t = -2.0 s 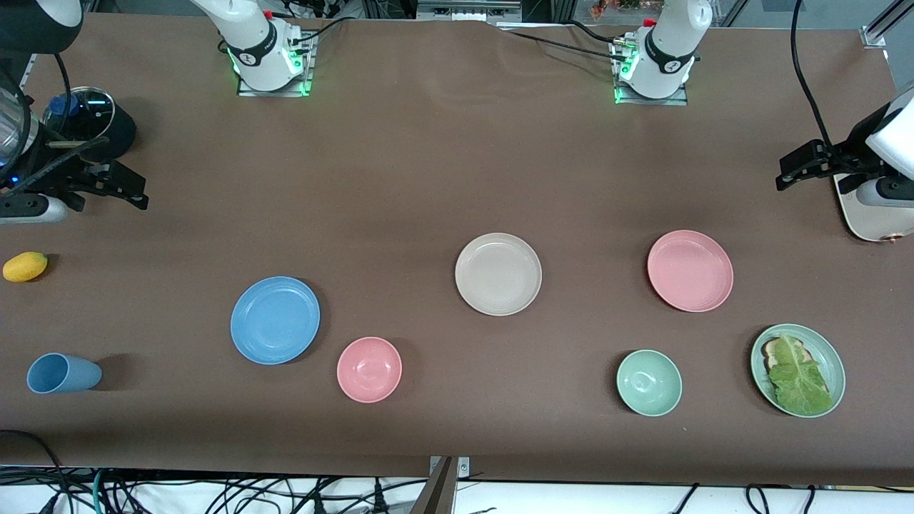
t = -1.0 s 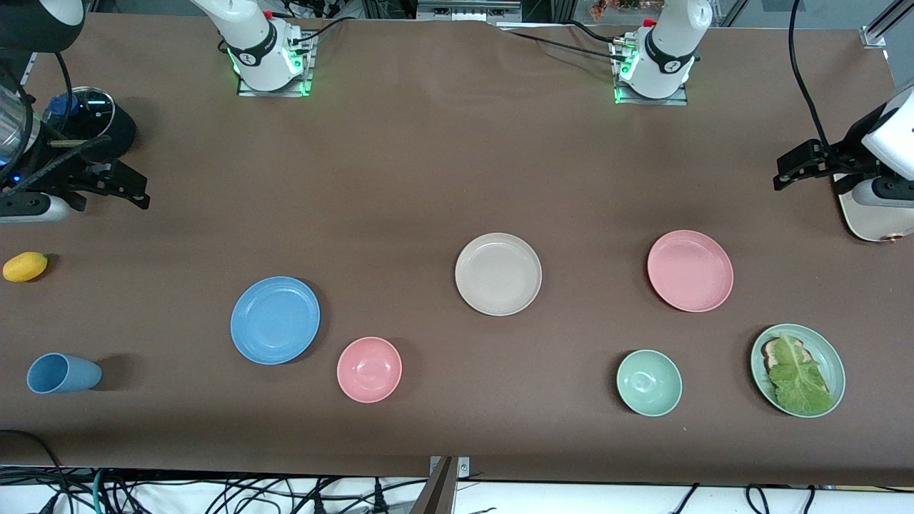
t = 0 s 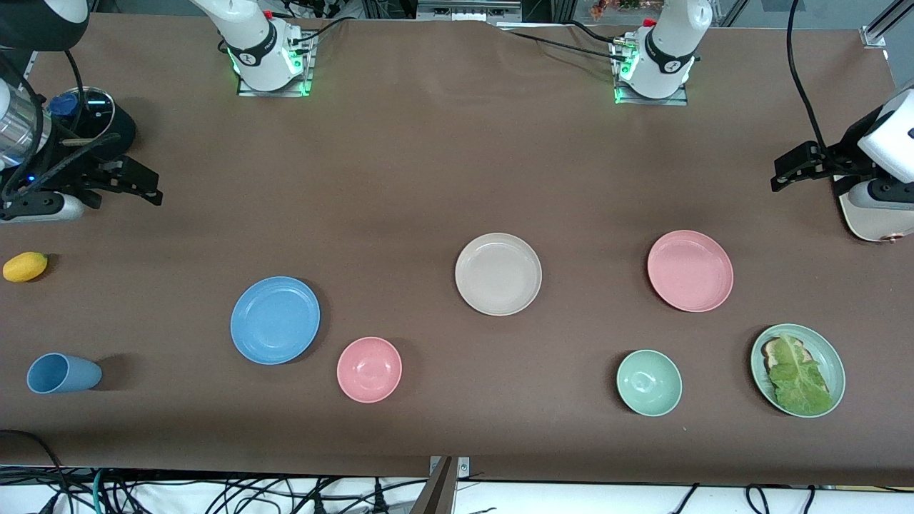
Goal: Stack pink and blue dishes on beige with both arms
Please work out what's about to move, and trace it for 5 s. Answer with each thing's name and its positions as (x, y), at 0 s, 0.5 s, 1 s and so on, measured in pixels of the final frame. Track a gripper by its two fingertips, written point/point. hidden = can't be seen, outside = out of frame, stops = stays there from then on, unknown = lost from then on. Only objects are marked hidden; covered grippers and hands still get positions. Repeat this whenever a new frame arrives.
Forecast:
pink plate: (690, 270) (690, 270) (690, 270) (690, 270) (690, 270) (690, 270) (689, 270) (688, 271) (686, 272) (681, 273) (627, 277)
robot's left gripper: (775, 185)/(833, 189) (775, 185)/(833, 189) (771, 188)/(828, 192) (767, 198)/(823, 201) (762, 235)/(810, 233) (756, 259)/(798, 255) (747, 270)/(784, 268) (717, 270)/(750, 269) (718, 271)/(725, 271) (723, 268)/(725, 268) (674, 264)/(676, 263)

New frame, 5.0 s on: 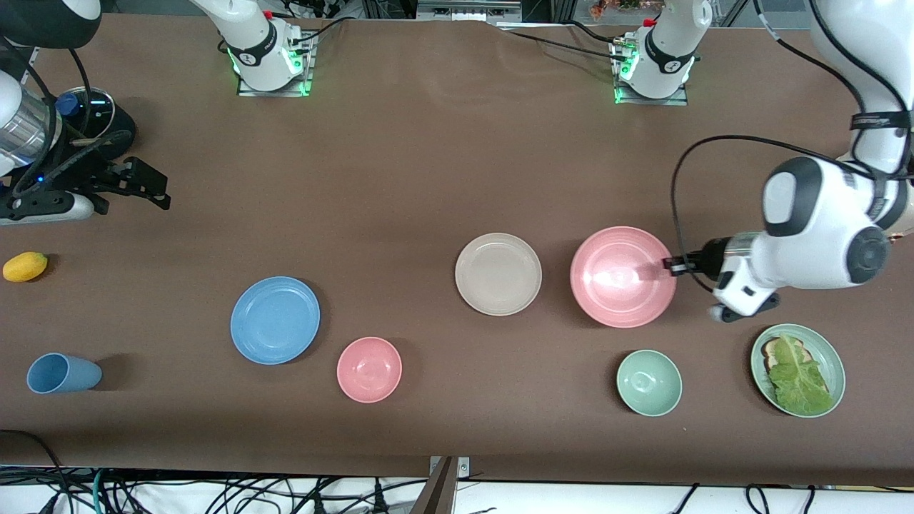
pink plate: (623, 277) (533, 276) (517, 275) (504, 274) stops
blue plate: (274, 320) (274, 320) (274, 320) (274, 320) (274, 320) (274, 320) (274, 320) (274, 320) (277, 320) (283, 321) (366, 300)
robot's left gripper: (667, 263)/(668, 262) (573, 261)/(575, 261) (544, 260)/(545, 259) (539, 258)/(543, 257) (531, 266)/(559, 256) (570, 281)/(604, 266) (639, 290)/(675, 277) (707, 278)/(748, 271) (760, 219)/(812, 215) (780, 181)/(838, 178) (785, 181)/(842, 178)
robot's right gripper: (109, 209)/(165, 205) (108, 210)/(164, 206) (96, 219)/(152, 217) (95, 221)/(151, 219) (128, 240)/(179, 238) (162, 276)/(207, 275) (201, 315)/(240, 315) (218, 324)/(252, 323) (237, 321)/(241, 321) (232, 323)/(234, 323) (315, 300)/(317, 300)

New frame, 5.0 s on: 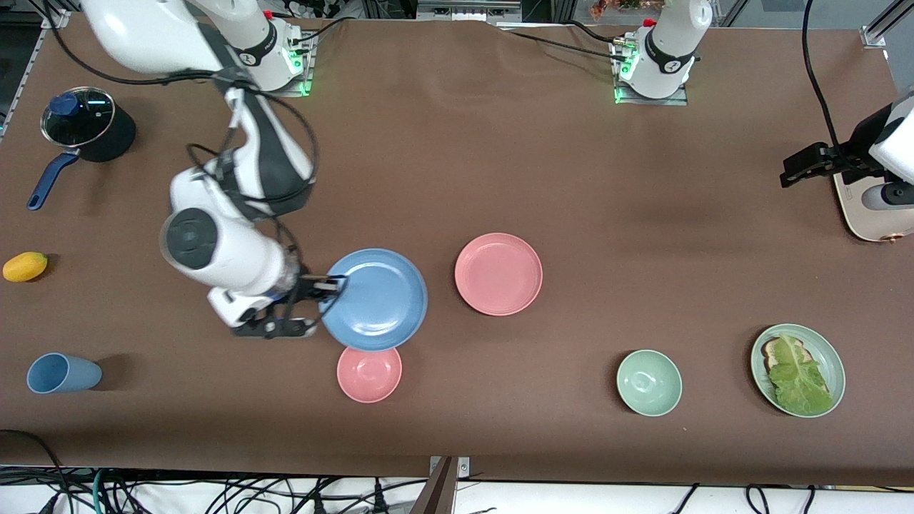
blue plate: (373, 298) (484, 278) (490, 276) (499, 269) stops
robot's right gripper: (324, 298)/(326, 298) (440, 266)/(442, 266) (447, 261)/(449, 262) (459, 254)/(461, 255) (445, 256)/(466, 264) (376, 278)/(417, 289) (284, 292)/(329, 301) (225, 246)/(276, 251) (135, 204)/(186, 206) (133, 200)/(185, 202) (126, 200)/(179, 203)

